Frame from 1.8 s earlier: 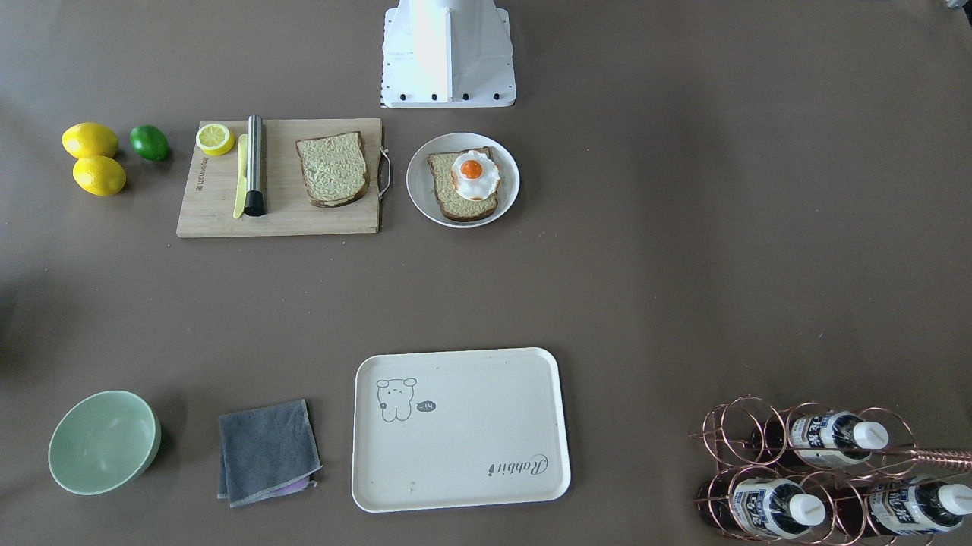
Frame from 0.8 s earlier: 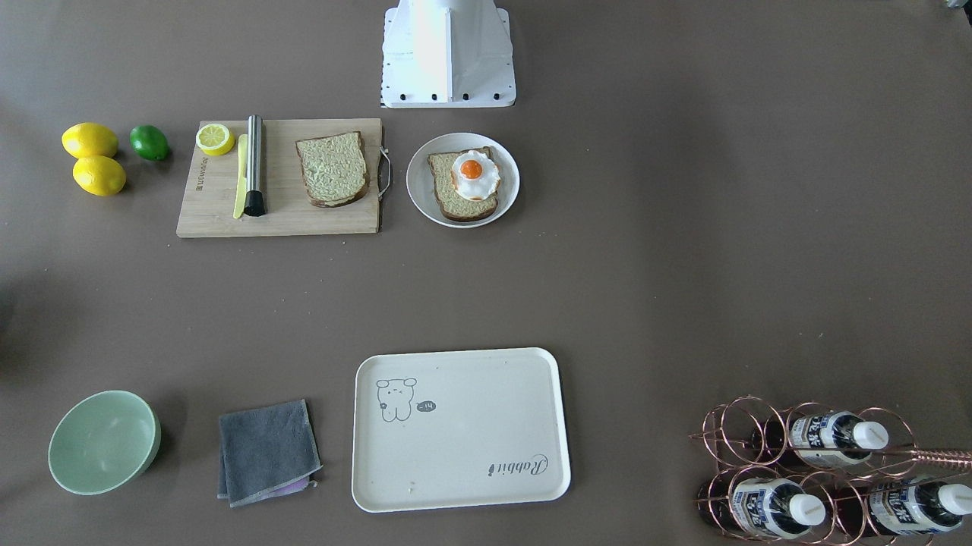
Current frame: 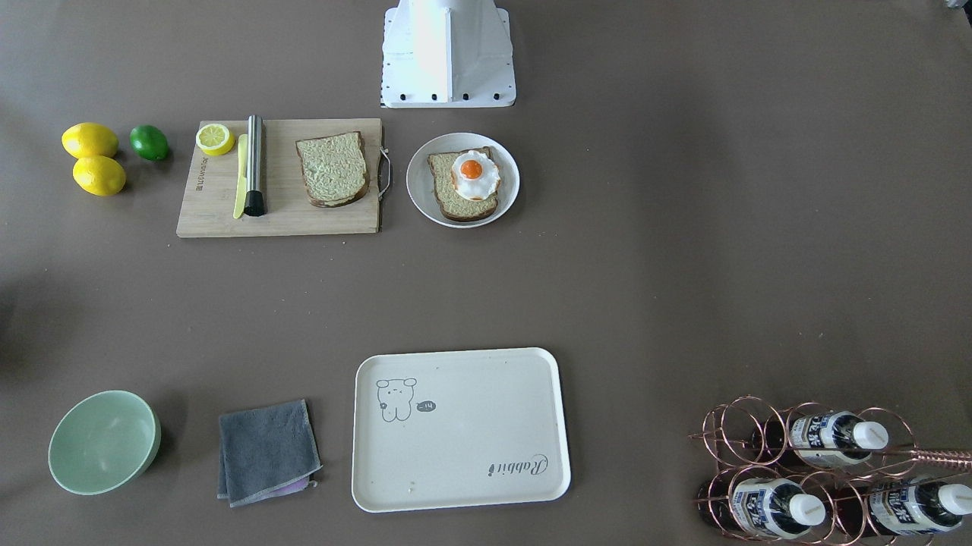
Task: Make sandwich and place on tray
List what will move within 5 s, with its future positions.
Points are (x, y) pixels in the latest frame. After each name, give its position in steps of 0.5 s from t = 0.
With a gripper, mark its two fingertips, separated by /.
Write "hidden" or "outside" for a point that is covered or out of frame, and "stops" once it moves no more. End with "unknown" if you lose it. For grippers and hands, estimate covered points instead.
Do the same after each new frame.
robot's left gripper: outside outside outside outside outside outside outside outside outside/(952, 171) (878, 183)/(838, 169) (803, 167)/(769, 141)
robot's right gripper: outside outside outside outside outside outside outside outside outside outside (65, 213)/(11, 233)

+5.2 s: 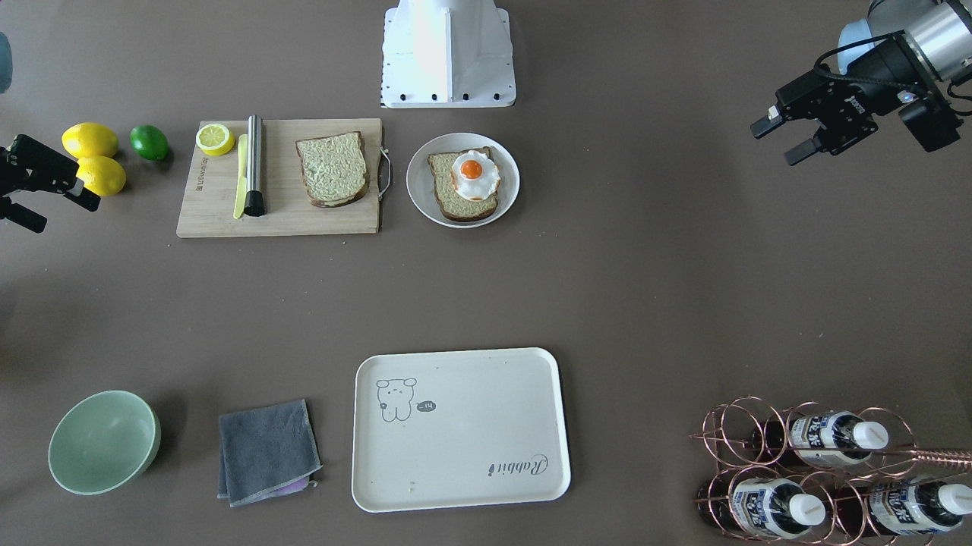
plain bread slice: (333, 168) (333, 168) (333, 168) (333, 168) (333, 168) (333, 168) (333, 168) (334, 168) (337, 165) (349, 158) (380, 156)
robot's left gripper: (786, 161)/(755, 135) (729, 147)/(700, 123) (687, 116)/(658, 91) (679, 105)/(651, 79) (679, 104)/(651, 78) (679, 104)/(651, 78) (679, 105)/(651, 80) stops
robot's right gripper: (91, 208)/(39, 229) (152, 202)/(104, 221) (217, 178)/(174, 197) (293, 153)/(252, 176) (318, 150)/(279, 172) (319, 153)/(285, 171) (319, 159)/(291, 172) (316, 167)/(301, 174) (313, 169)/(309, 171) (324, 157)/(320, 159) (369, 156)/(367, 157)

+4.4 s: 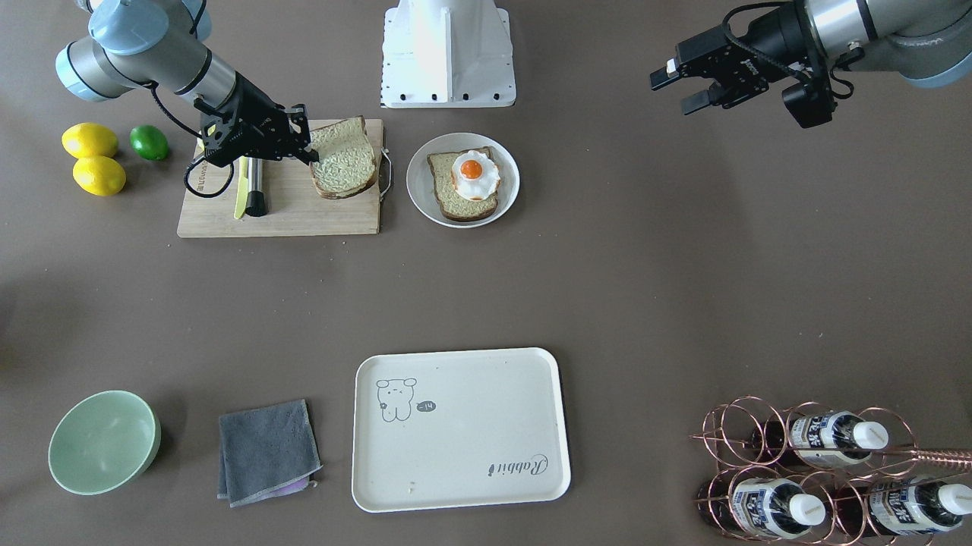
plain bread slice: (343, 158) (375, 157) (406, 156) (438, 154) (461, 154) (463, 161) (465, 169) stops
robot's left gripper: (680, 109)/(652, 85) (677, 110)/(649, 86) (673, 111)/(644, 88) (681, 118)/(651, 95) (683, 121)/(654, 99) (683, 122)/(654, 100) (682, 123)/(653, 100) (680, 123)/(651, 101) (676, 129)/(646, 109) (665, 149)/(634, 128) (635, 161)/(602, 142)
robot's right gripper: (319, 158)/(316, 160) (361, 156)/(359, 157) (389, 157)/(387, 158) (408, 156)/(406, 157) (437, 155)/(435, 156) (443, 166)/(441, 167) (448, 167)/(439, 171) (457, 145)/(416, 162) (420, 114)/(373, 139) (380, 108)/(332, 137) (343, 111)/(296, 142)

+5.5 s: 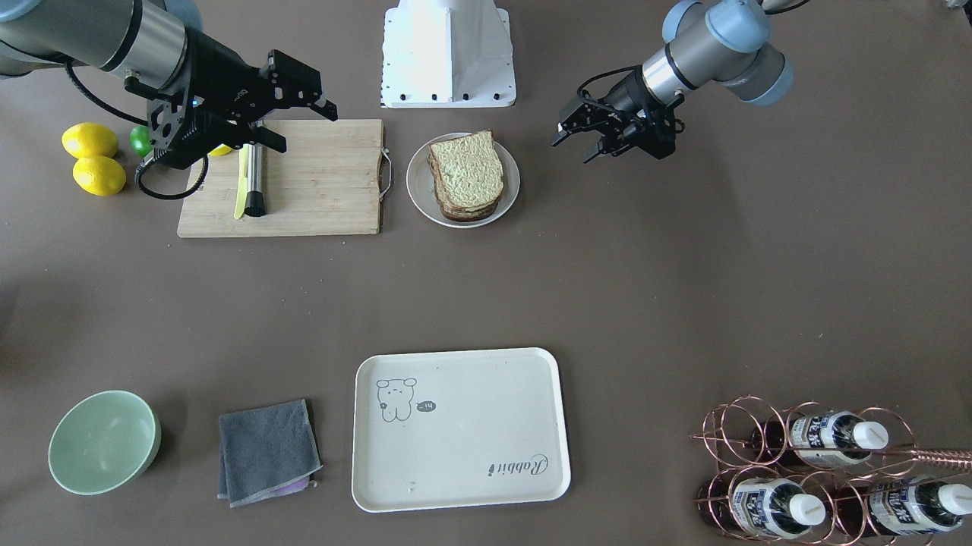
plain bread slice: (466, 171) (466, 171) (466, 171) (466, 171) (466, 171) (461, 169) (455, 166) (448, 162) (449, 203) (457, 265) (467, 333)
round white plate: (463, 181) (463, 181) (463, 181) (463, 181) (463, 181) (459, 181) (453, 181) (447, 181) (449, 223) (460, 284) (474, 350)
brown-crusted bread slice: (463, 184) (463, 184) (463, 184) (463, 184) (463, 184) (459, 183) (453, 183) (447, 182) (449, 224) (458, 286) (470, 354)
robot's left gripper: (582, 159)/(553, 142) (533, 162)/(506, 151) (528, 170)/(511, 164) (522, 170)/(505, 165) (517, 173)/(504, 169) (510, 171)/(508, 170) (508, 166)/(506, 166) (500, 174)/(498, 174) (505, 201)/(503, 201) (507, 230)/(506, 230) (515, 293)/(513, 294)
robot's right gripper: (336, 115)/(288, 146) (335, 124)/(287, 153) (334, 132)/(287, 160) (334, 133)/(287, 161) (333, 134)/(286, 162) (333, 138)/(286, 165) (333, 141)/(286, 168) (333, 131)/(286, 160) (323, 137)/(276, 167) (297, 166)/(250, 193) (287, 178)/(239, 205)

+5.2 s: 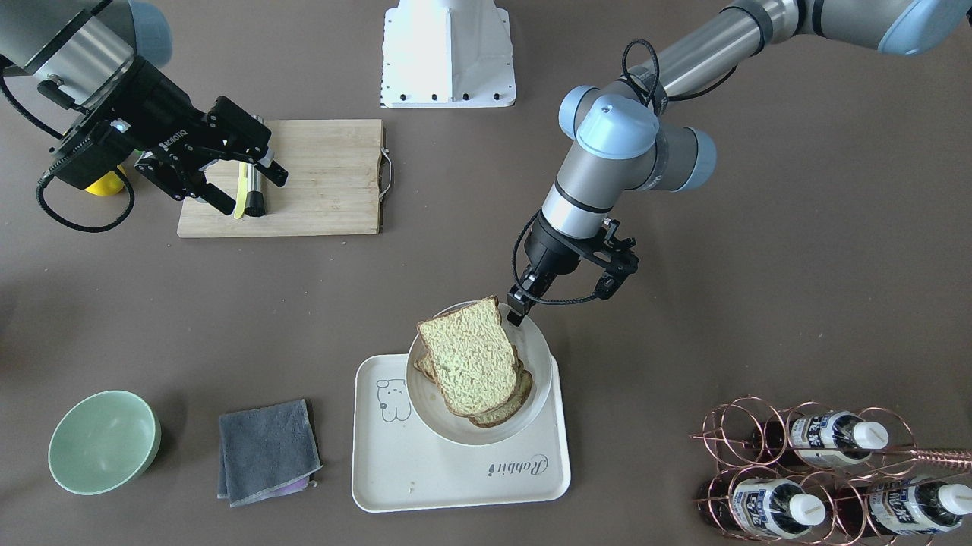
plain bread slice: (471, 356) (466, 394) (463, 414) stops
round white plate: (478, 373) (475, 410) (473, 429) stops
brown-crusted bread slice: (474, 378) (471, 413) (468, 430) stops
robot's left gripper: (516, 317)/(515, 318) (511, 359)/(510, 360) (502, 370)/(501, 371) (508, 355)/(489, 376) (548, 322)/(519, 353) (586, 276)/(559, 304) (638, 230)/(604, 255) (709, 209)/(667, 232) (867, 214)/(807, 232) outside outside
robot's right gripper: (286, 182)/(237, 209) (283, 194)/(233, 220) (283, 200)/(232, 226) (286, 200)/(236, 226) (287, 198)/(237, 223) (288, 192)/(239, 218) (273, 196)/(223, 222) (173, 232)/(113, 256) outside outside outside

